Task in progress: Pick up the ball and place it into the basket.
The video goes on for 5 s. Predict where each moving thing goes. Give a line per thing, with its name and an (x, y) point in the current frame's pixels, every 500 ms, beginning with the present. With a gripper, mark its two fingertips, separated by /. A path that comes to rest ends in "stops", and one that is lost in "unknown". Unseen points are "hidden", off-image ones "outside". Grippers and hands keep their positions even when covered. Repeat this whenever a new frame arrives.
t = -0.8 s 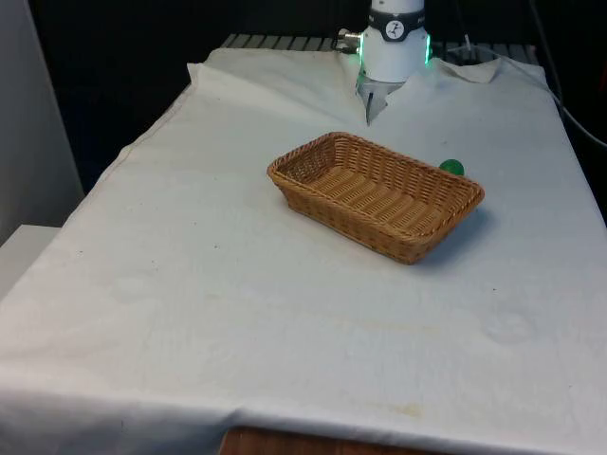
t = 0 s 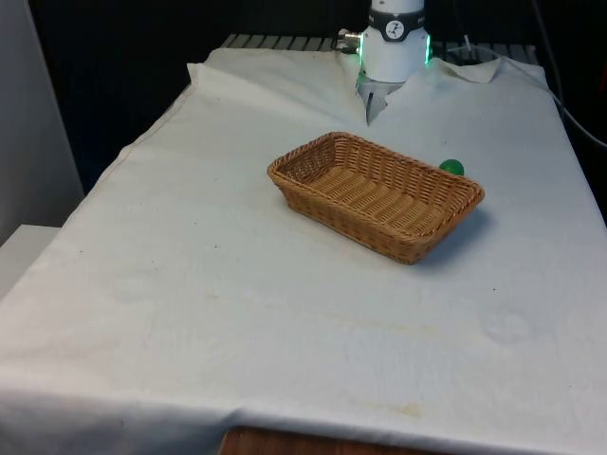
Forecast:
black two-finger gripper: outside (423, 15)/(486, 19) (429, 28)/(494, 34) (434, 50)/(499, 56) (436, 75)/(500, 80) (437, 103)/(501, 107) (431, 133)/(492, 138) (419, 155)/(477, 161) (410, 160)/(468, 167) (412, 167)/(466, 173) (423, 171)/(460, 175)

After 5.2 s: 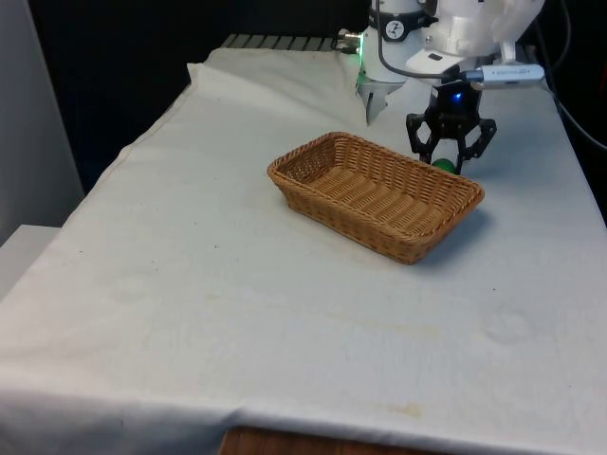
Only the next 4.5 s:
green ball: (443, 171) (450, 154) (444, 135) (422, 143) (400, 152) (382, 164) (376, 188) (361, 173) (352, 165) (352, 165)
black two-finger gripper: (427, 172)/(457, 175) (433, 158)/(466, 161) (428, 139)/(461, 141) (406, 148)/(439, 151) (384, 157)/(417, 160) (364, 167)/(398, 171) (354, 181)/(394, 186) (350, 166)/(404, 170) (348, 143)/(412, 147) (351, 115)/(415, 118)

